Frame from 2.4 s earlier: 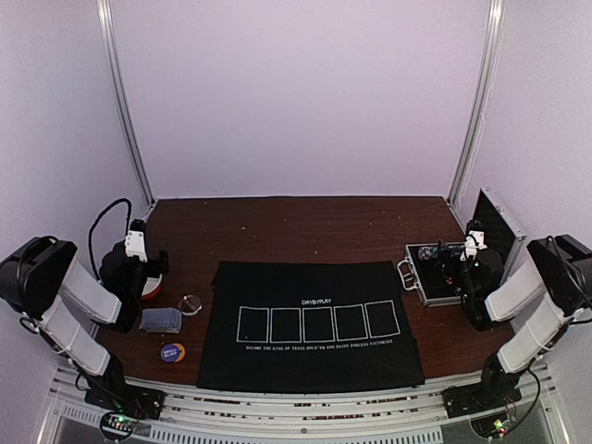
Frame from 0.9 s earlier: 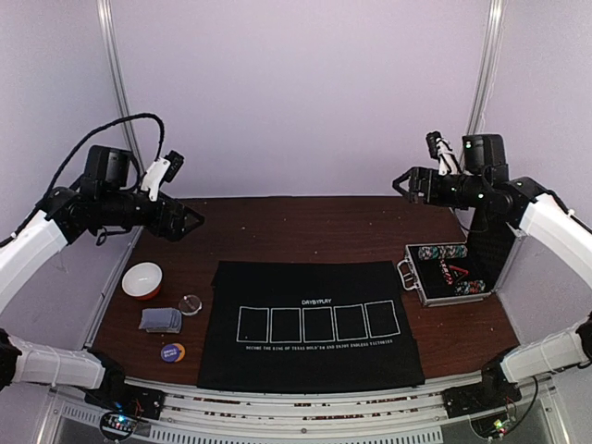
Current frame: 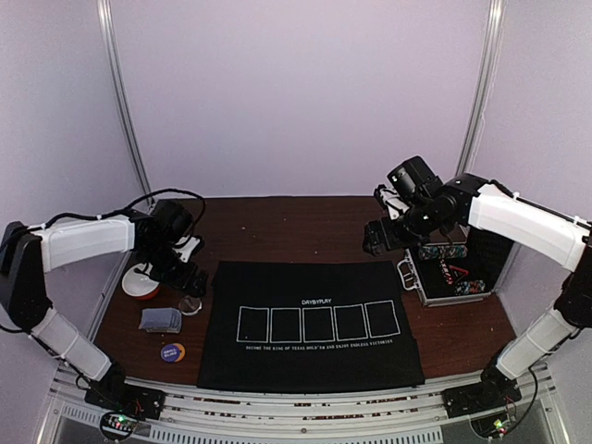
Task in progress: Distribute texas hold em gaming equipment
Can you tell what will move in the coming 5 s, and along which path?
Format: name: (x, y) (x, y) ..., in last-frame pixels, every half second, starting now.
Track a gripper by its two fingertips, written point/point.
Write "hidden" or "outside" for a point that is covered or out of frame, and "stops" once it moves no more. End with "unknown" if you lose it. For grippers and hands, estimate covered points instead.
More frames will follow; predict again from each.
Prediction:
clear round dealer button: (190, 304) (190, 304) (190, 304) (190, 304) (210, 285) (252, 273) (281, 276) (292, 276) (302, 277) stops
left gripper: (200, 296)/(187, 291) (200, 304)/(184, 299) (200, 308)/(182, 303) (199, 308)/(182, 303) (219, 288)/(202, 285) (261, 275)/(244, 275) (281, 273)/(264, 278) (274, 267)/(256, 276) (248, 275)/(231, 290) (200, 321)/(177, 326) (179, 347)/(153, 347)
right gripper: (365, 250)/(376, 255) (365, 255)/(376, 260) (365, 257)/(377, 263) (364, 257)/(377, 263) (362, 250)/(375, 257) (362, 245)/(375, 253) (364, 245)/(377, 253) (368, 245)/(381, 255) (371, 247)/(385, 258) (369, 252)/(383, 263) (367, 256)/(382, 266)

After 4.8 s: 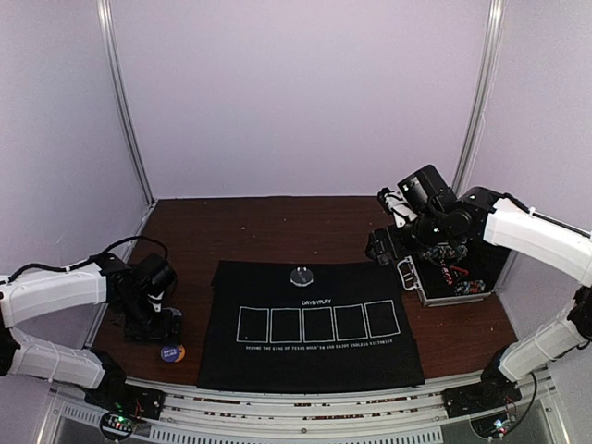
purple small blind button: (170, 352) (170, 352) (170, 352) (172, 352) (174, 337) hidden (278, 249) (277, 247) (302, 259) (378, 300) (391, 332)
left gripper: (178, 344)/(151, 342) (181, 351)/(155, 352) (180, 352)/(160, 353) (181, 352)/(163, 354) (185, 334)/(168, 336) (254, 261)/(243, 268) (279, 250)/(274, 257) (279, 250)/(273, 256) (273, 258)/(265, 268) (258, 283)/(240, 302) (230, 308)/(213, 323)
right gripper: (367, 255)/(382, 265) (367, 256)/(383, 266) (367, 256)/(383, 266) (367, 256)/(383, 266) (364, 257)/(381, 267) (330, 239)/(343, 245) (287, 226)/(292, 232) (275, 241)/(278, 247) (301, 255)/(303, 260) (381, 294)/(383, 300) (398, 320)/(403, 328)

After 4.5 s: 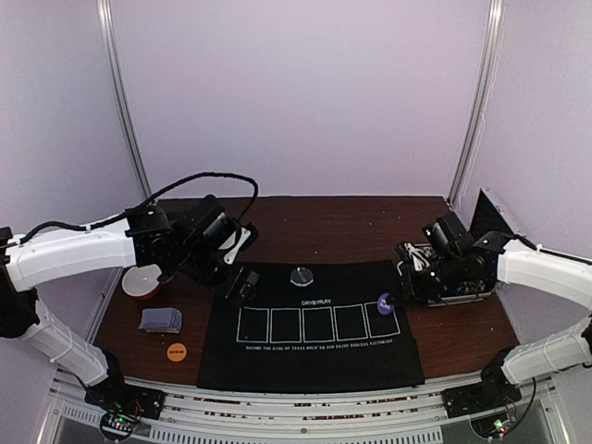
purple small blind button: (385, 303) (392, 334) (398, 360) stops
orange big blind button: (177, 352) (177, 352) (177, 352) (177, 352) (177, 352) (178, 352) (170, 351) (145, 348) (137, 347) stops
left gripper: (257, 285)/(238, 305) (228, 310)/(210, 325) (201, 335)/(182, 343) (194, 350)/(169, 352) (191, 355)/(166, 355) (189, 357)/(168, 356) (187, 355)/(169, 355) (189, 350)/(168, 349) (171, 338)/(141, 342) (149, 329)/(112, 342) (139, 330)/(115, 344)
right gripper: (388, 298)/(390, 303) (399, 322)/(404, 330) (407, 334)/(416, 343) (403, 314)/(414, 322) (401, 310)/(413, 318) (400, 310)/(413, 317) (399, 310)/(413, 316) (398, 309)/(412, 316) (395, 306)/(410, 313) stops

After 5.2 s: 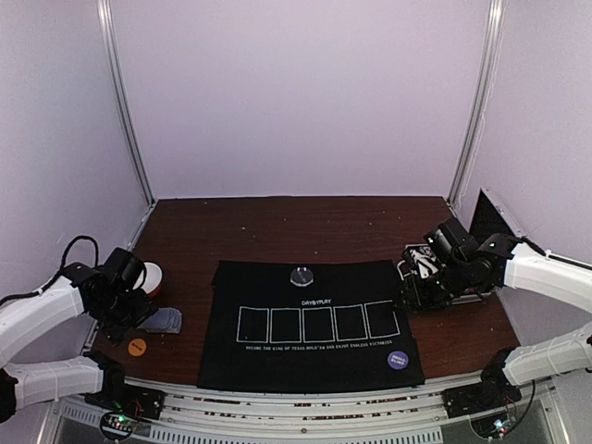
orange big blind button: (137, 347) (137, 347) (137, 347) (137, 349) (138, 354) (131, 359) (124, 364) (124, 364) (129, 366) (144, 371) (164, 370)
left gripper: (135, 331)/(117, 345) (116, 319)/(103, 329) (125, 336)/(110, 345) (131, 341)/(116, 350) (140, 347)/(125, 353) (141, 336)/(121, 349) (142, 324)/(118, 344) (136, 335)/(118, 361) (139, 338)/(122, 361) (154, 346)/(139, 363) (190, 325)/(166, 346)
right gripper: (394, 303)/(409, 311) (395, 305)/(410, 312) (398, 309)/(413, 314) (399, 308)/(413, 313) (399, 306)/(413, 312) (400, 308)/(413, 313) (400, 311)/(414, 315) (402, 318)/(415, 322) stops

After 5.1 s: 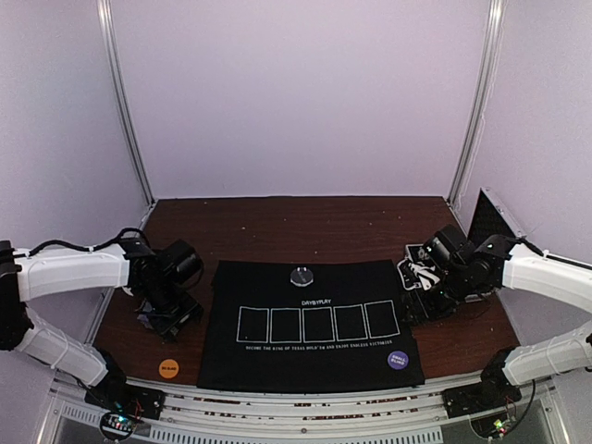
left gripper: (199, 319)/(172, 341) (187, 337)/(140, 349) (183, 361)/(139, 366) (184, 364)/(150, 368) (180, 366)/(153, 369) (178, 366)/(155, 369) (177, 364)/(156, 366) (179, 361)/(155, 364) (181, 362)/(157, 364) (183, 365)/(159, 364) (185, 364)/(163, 362)

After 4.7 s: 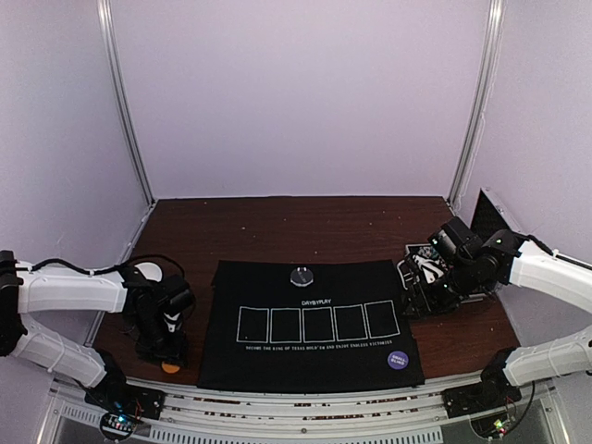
orange big blind button: (171, 364) (175, 361) (179, 359) (182, 356) (183, 355) (183, 355) (183, 355) (184, 356) stops
left gripper: (184, 365)/(161, 364) (187, 362)/(165, 361) (189, 359)/(169, 358) (192, 358)/(171, 356) (192, 355)/(173, 354) (195, 355)/(174, 353) (198, 356)/(175, 351) (200, 358)/(176, 352) stops

